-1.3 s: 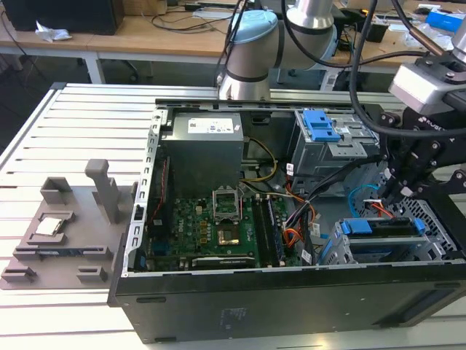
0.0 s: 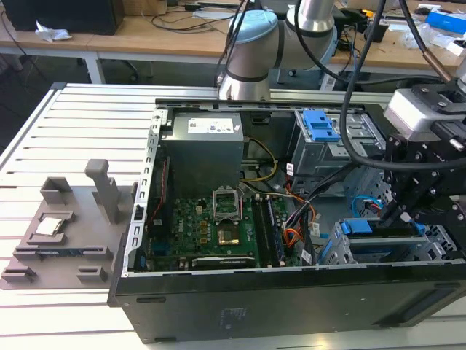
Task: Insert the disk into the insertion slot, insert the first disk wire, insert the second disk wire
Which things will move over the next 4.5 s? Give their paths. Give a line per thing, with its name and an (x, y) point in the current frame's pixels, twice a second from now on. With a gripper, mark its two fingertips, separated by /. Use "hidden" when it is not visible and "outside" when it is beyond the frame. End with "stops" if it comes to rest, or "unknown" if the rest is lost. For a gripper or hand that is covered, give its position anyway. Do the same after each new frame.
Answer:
gripper: (387, 217)/(390, 221) (386, 217)/(388, 221) (386, 217)/(388, 221) (385, 215)/(387, 219) (382, 212)/(384, 216) (382, 213)/(384, 217) (381, 214)/(383, 218) (380, 217)/(381, 220) (379, 217)/(381, 221) (385, 205)/(390, 214)

